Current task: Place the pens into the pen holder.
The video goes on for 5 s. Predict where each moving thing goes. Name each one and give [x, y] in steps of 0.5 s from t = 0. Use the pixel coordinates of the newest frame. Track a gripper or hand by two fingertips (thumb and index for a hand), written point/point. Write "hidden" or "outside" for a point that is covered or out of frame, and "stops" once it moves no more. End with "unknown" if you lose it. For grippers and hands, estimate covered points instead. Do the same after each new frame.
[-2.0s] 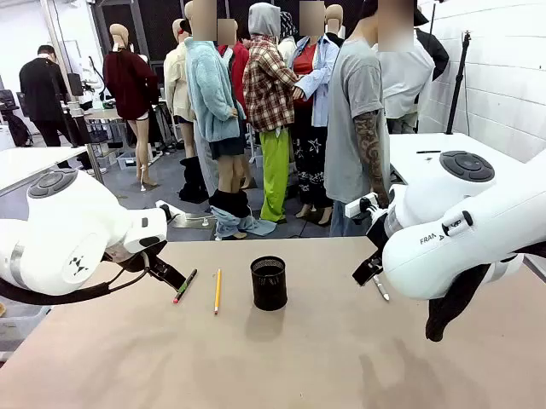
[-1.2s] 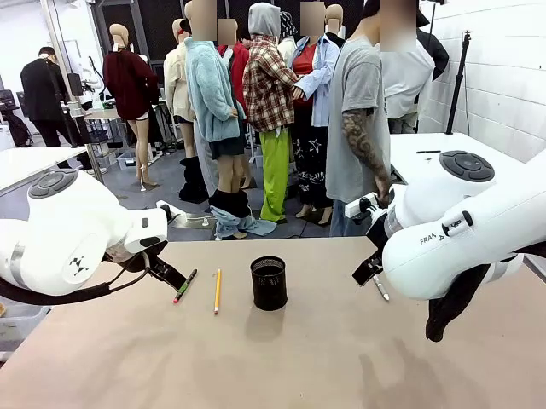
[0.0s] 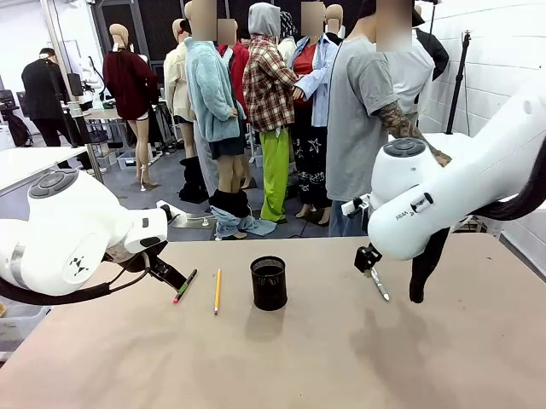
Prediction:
white pen: [380, 284] [380, 284] [380, 284] [380, 284] [376, 283] [357, 266] [324, 223] [295, 209] [277, 230] [258, 250] [258, 248]
hand on the left: [447, 164]/[455, 168] [427, 154]/[435, 158] [418, 115]/[421, 120] [411, 113]/[416, 118] [420, 134]/[423, 141] [418, 136]/[423, 143] outside outside outside [422, 151]/[427, 155] [420, 152]/[426, 154]
hand on the right: outside outside [411, 121]/[415, 127] [409, 118]/[413, 126] [404, 118]/[409, 124] [414, 116]/[417, 122] outside [383, 125]/[386, 130] outside outside outside
robot's right gripper: [394, 257]/[367, 273] [388, 273]/[361, 289] [391, 278]/[362, 290] [385, 282]/[367, 288] [380, 287]/[376, 288] [360, 269]/[357, 270] [323, 221]/[320, 221] [294, 208]/[292, 208] [262, 244]/[261, 244] [255, 260]/[254, 261] [259, 252]/[258, 253]

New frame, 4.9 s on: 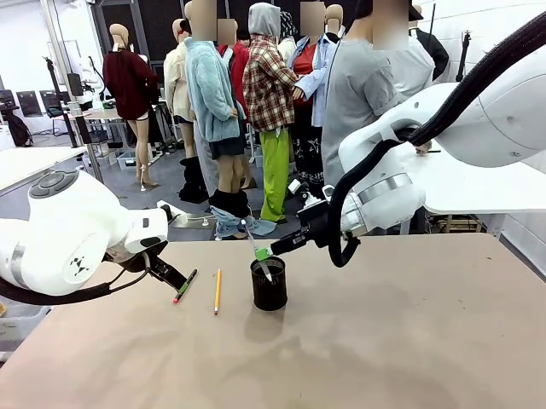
white pen: [257, 251] [261, 239] [257, 253] [263, 264] [270, 276] [270, 282] stops
short yellow pencil: hidden hidden hidden hidden hidden hidden [312, 130] [298, 139] [277, 152] [265, 161] [253, 169]
dark pen with blue end: [429, 152] [430, 153] hidden hidden [433, 130] hidden [312, 130] [295, 138] [271, 151] [259, 159] [247, 167]
hand on the left: [421, 151]/[426, 153] [419, 154]/[425, 158] outside outside [425, 130]/[428, 136] [390, 127]/[396, 132] [334, 128]/[339, 135] [296, 136]/[301, 146] [272, 147]/[278, 157] [258, 155]/[265, 165] [245, 162]/[253, 173]
hand on the right: outside outside outside outside outside [369, 123]/[364, 130] [336, 126]/[328, 136] [299, 137]/[294, 148] [279, 150]/[277, 160] [268, 157]/[265, 168] [258, 164]/[253, 176]
robot's left gripper: [183, 288]/[158, 272] [183, 288]/[158, 272] [183, 288]/[158, 272] [183, 288]/[158, 272] [183, 288]/[158, 272] [183, 288]/[158, 272] [183, 288]/[158, 272] [183, 288]/[158, 272] [183, 288]/[158, 272] [184, 283]/[158, 269] [197, 285]/[170, 273]
robot's right gripper: [258, 256]/[257, 256] [262, 246]/[261, 247] [259, 258]/[257, 260] [259, 255]/[256, 259] [268, 244]/[262, 250] [307, 201]/[300, 208] [380, 192]/[369, 201] [444, 223]/[429, 235] [443, 230]/[427, 239] stops

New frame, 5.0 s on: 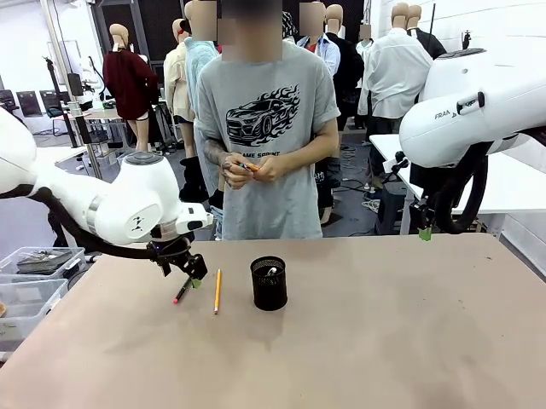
black pen with red end: [185, 286] [185, 286] [185, 286] [185, 286] [184, 286] [182, 285] [176, 281] [171, 271] [171, 256] [194, 229] [212, 215]
short yellow pencil: [253, 169] [266, 171] [272, 169] [265, 202] [260, 247] [262, 263] [262, 271] [264, 276] stops
dark pen with blue end: [247, 167] [261, 171] [269, 170] [264, 205] [262, 258] [267, 280] [268, 284] stops
hand on the left: [245, 162]/[253, 173] [259, 165]/[265, 175] [273, 163]/[276, 173] [267, 189]/[273, 199] [262, 233]/[262, 247] [272, 257]/[259, 275] [261, 223]/[263, 231] [242, 200]/[251, 205] [224, 239]/[218, 248] stops
hand on the right: [258, 164]/[253, 176] [270, 166]/[266, 177] [278, 167]/[272, 179] [293, 186]/[288, 200] [310, 206]/[306, 220] [313, 209]/[307, 221] [313, 215]/[308, 225] [315, 224]/[314, 234] [321, 235]/[326, 245] stops
robot's left gripper: [197, 285]/[170, 273] [197, 291]/[170, 280] [196, 293]/[168, 284] [195, 293]/[175, 286] [184, 289]/[176, 287] [181, 288]/[178, 287] [182, 288]/[179, 287] [168, 276]/[165, 275] [170, 260]/[168, 259] [193, 230]/[192, 229] [204, 223]/[204, 222]
robot's right gripper: [441, 228]/[425, 238] [444, 226]/[424, 239] [446, 223]/[420, 239] [446, 223]/[420, 240] [445, 224]/[419, 240] [444, 225]/[418, 242] stops

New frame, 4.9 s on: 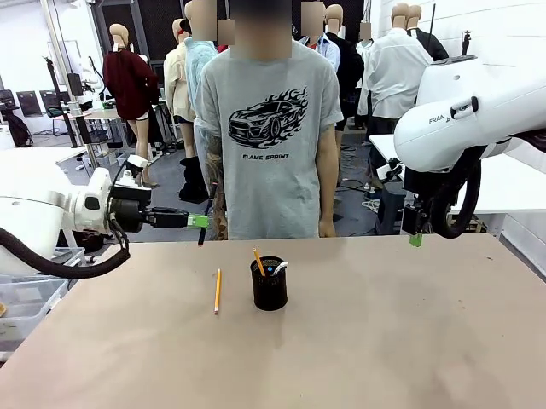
black pen with red end: [207, 214] [231, 219] [254, 224] [270, 230] [273, 238] [274, 250] [274, 257] [273, 269] [272, 280] stops
hand on the left: [225, 239]/[220, 248] [233, 237]/[228, 247] stops
robot's left gripper: [208, 222]/[208, 222] [219, 226]/[219, 225] [257, 234]/[258, 233] [272, 235]/[272, 234] [274, 243]/[275, 241] [274, 255]/[275, 253] [278, 261]/[278, 259] [276, 261]/[276, 258] [268, 254]/[269, 246] [223, 219]/[222, 214] [188, 222]/[179, 219]

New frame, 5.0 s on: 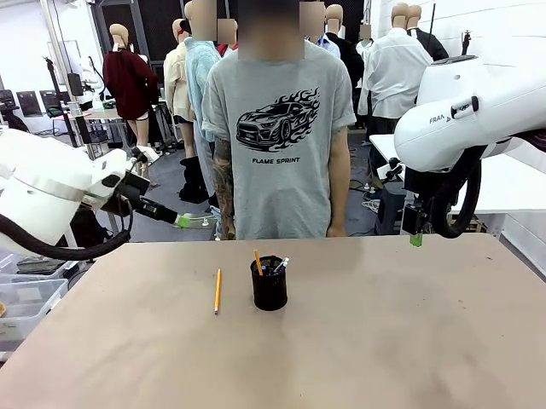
long yellow pencil: [218, 291] [218, 291] [218, 291] [218, 291] [218, 291] [218, 291] [218, 291] [217, 292] [216, 276] [214, 250] [228, 216]
robot's left gripper: [188, 222]/[179, 219] [188, 250]/[176, 247] [207, 258]/[186, 253] [222, 278]/[199, 272] [222, 291]/[199, 285] [226, 296]/[203, 291] [226, 297]/[206, 293] [219, 295]/[213, 294] [220, 292]/[218, 292] [210, 255]/[208, 255] [226, 225]/[225, 225]

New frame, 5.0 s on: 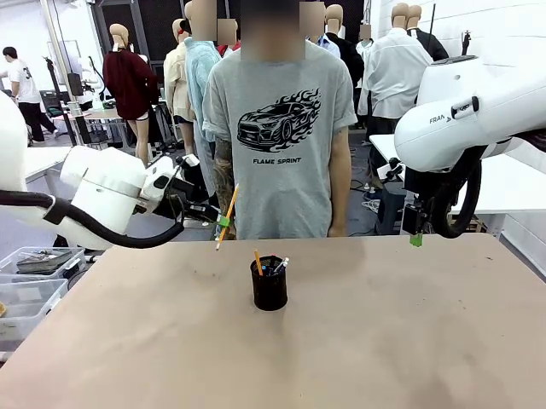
long yellow pencil: [228, 216] [245, 207] [260, 218] [270, 228] [269, 233] [269, 238] [268, 244] [266, 260] [264, 265] stops
robot's left gripper: [226, 225]/[225, 225] [245, 216]/[245, 216] [259, 227]/[259, 227] [271, 238]/[270, 237] [269, 244]/[269, 244] [269, 246]/[269, 245] [268, 254]/[268, 253] [267, 257]/[266, 253] [260, 253]/[258, 243] [207, 231]/[203, 220] [128, 242]/[118, 232]

